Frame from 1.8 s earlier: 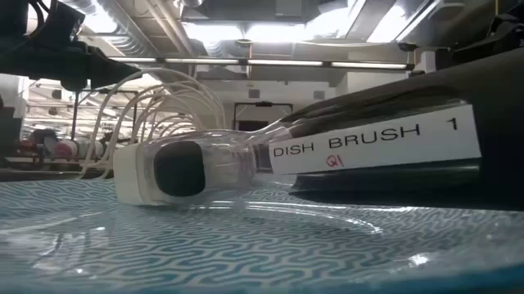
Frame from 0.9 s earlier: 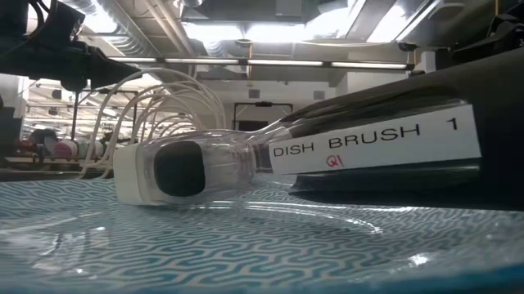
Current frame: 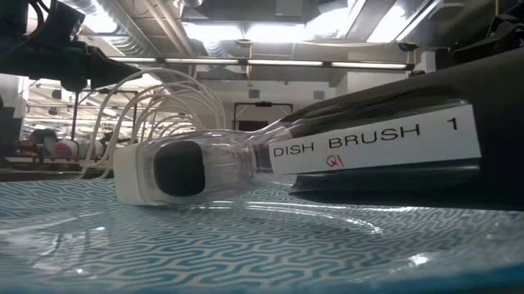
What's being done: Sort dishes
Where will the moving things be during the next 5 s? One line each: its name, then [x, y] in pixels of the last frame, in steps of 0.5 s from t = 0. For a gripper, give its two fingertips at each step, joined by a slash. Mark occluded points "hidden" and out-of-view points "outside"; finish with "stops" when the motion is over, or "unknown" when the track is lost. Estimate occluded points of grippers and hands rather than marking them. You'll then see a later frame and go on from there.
red floral plate: [20, 176] [20, 176] [20, 176] [20, 176] [20, 176] [20, 176] [25, 156] [29, 140] [27, 139] [24, 141] [20, 152]
robot's left gripper: [141, 73]/[141, 75] [141, 68]/[142, 65] [131, 15]/[123, 3] [126, 2]/outside [31, 111]/[10, 103] outside outside outside outside outside outside
robot's right gripper: [464, 56]/[451, 46] [478, 23]/[459, 21] [485, 2]/[464, 4] outside/[463, 7] outside/[463, 8] outside/[463, 9] [487, 3]/[463, 12] [487, 2]/[463, 12] outside/[460, 6] outside outside

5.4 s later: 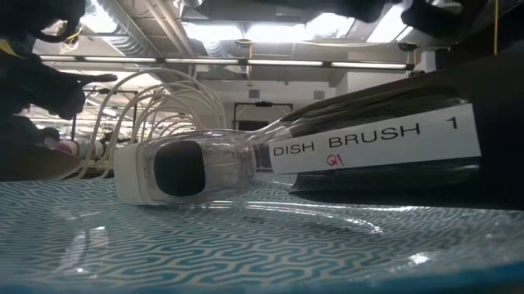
dish brush with black handle: [340, 147] [340, 147] [352, 149] [362, 150] [361, 150] [332, 149] [313, 149] [313, 148] [313, 148] [316, 149] [318, 150]
red floral plate: [16, 163] [8, 176] [20, 172] [25, 152] [16, 114] [16, 110] [16, 110] [20, 114] [29, 121] [37, 118] [38, 106]
blue patterned plate: [254, 235] [254, 235] [261, 236] [266, 237] stops
robot's left gripper: outside outside outside outside outside outside outside outside outside [25, 65]/[25, 63] [66, 90]/[62, 61]
robot's right gripper: outside outside outside outside [108, 7]/outside [11, 44]/[15, 12] [39, 108]/[35, 84] [56, 114]/[55, 112] [100, 126]/[100, 126] [120, 103]/[120, 103] [130, 83]/[130, 83]

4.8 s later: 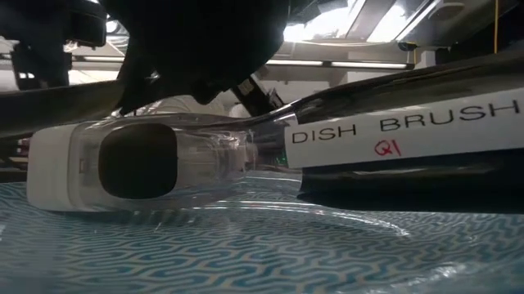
red floral plate: [37, 109] [41, 102] [37, 53] [41, 49] [61, 42] [99, 20] [132, 6] [150, 12] [153, 69] [151, 108] [152, 122]
robot's left gripper: [62, 85]/[60, 66] [67, 91]/[58, 59] [71, 84]/[60, 50] [64, 62]/[59, 52] [72, 56]/[69, 50] [98, 36]/[96, 32] outside outside [150, 50]/[150, 50] [150, 86]/[150, 86] [155, 102]/[154, 103]
robot's right gripper: [126, 86]/[126, 86] [137, 76]/[137, 76] [130, 35]/[130, 35] [145, 42]/[142, 39] [169, 44]/[155, 20] [213, 11]/outside outside outside [326, 43]/[321, 39] [299, 79]/[296, 76] [298, 90]/[293, 89]

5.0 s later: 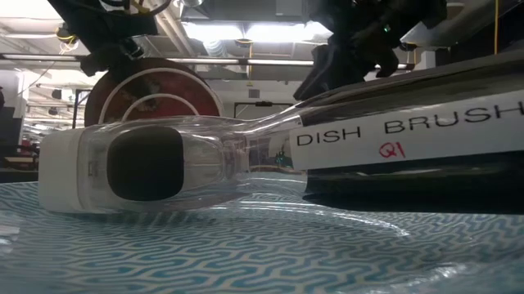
dish brush with black handle: [323, 151] [323, 151] [323, 151] [323, 151] [323, 151] [323, 151] [323, 151] [323, 151] [323, 151] [332, 157] [311, 158]
blue patterned plate: [266, 237] [266, 237] [266, 237] [266, 237] [266, 237] [266, 237] [266, 237] [266, 237] [266, 237] [260, 235] [233, 229]
robot's left gripper: [155, 102]/[154, 103] [155, 92]/[152, 94] [168, 67]/[166, 66] [171, 59]/[169, 57] [168, 51]/[165, 47] [166, 4]/outside [165, 19]/[153, 3] [167, 56]/[152, 45] [149, 48]/[127, 36] [137, 41]/[109, 28] [136, 39]/[107, 27]
robot's right gripper: [298, 90]/[293, 89] [298, 91]/[293, 89] [298, 91]/[293, 89] [304, 83]/[294, 85] [304, 83]/[294, 85] outside outside outside/[302, 19] [237, 27]/[255, 90] [248, 139]/[267, 163] [242, 153]/[251, 159]

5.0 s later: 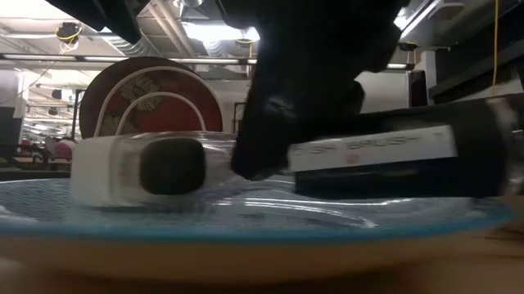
dish brush with black handle: [311, 158] [327, 115] [367, 82] [343, 98] [320, 131] [302, 168] [298, 178] stops
blue patterned plate: [233, 229] [221, 225] stops
robot's left gripper: [136, 39]/[107, 27] [136, 39]/[107, 27] [136, 39]/[107, 27] [136, 40]/[107, 27] [136, 40]/[109, 27] [135, 41]/[109, 27] [135, 41]/[109, 27] [134, 43]/[110, 25] [113, 110]/[104, 96] [101, 163]/[98, 153] [127, 166]/[135, 156]
robot's right gripper: [242, 153]/[251, 159] [253, 106]/[259, 113] [323, 87]/[325, 88] [321, 101]/[324, 100] [305, 134]/[308, 133] [282, 170]/[286, 169] [279, 173]/[285, 171] [298, 141]/[301, 137] [298, 82]/[292, 80] outside [453, 65]/[389, 42]

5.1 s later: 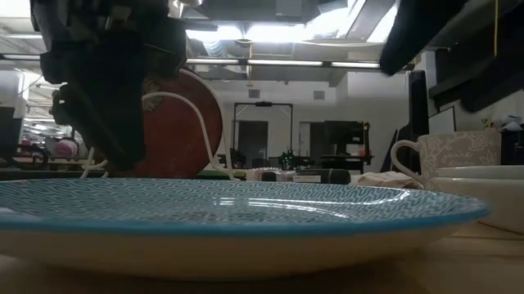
blue patterned plate: [221, 225] [223, 225] [242, 225] [242, 216] [255, 193] [265, 107] [247, 17] [215, 7] [199, 20] [184, 45] [172, 84]
robot's left gripper: [130, 166]/[139, 156] [128, 200]/[139, 194] [133, 200]/[141, 186] [165, 174]/[167, 169] [191, 124]/[191, 124] [211, 60]/[211, 60] outside outside outside [155, 8]/[155, 8] [146, 51]/[146, 51]
robot's right gripper: [452, 81]/[385, 54] [466, 166]/[381, 118] [393, 216]/[340, 168] [378, 230]/[331, 180] [329, 105]/[298, 67] outside outside outside outside [325, 14]/[317, 6] [291, 52]/[283, 46]

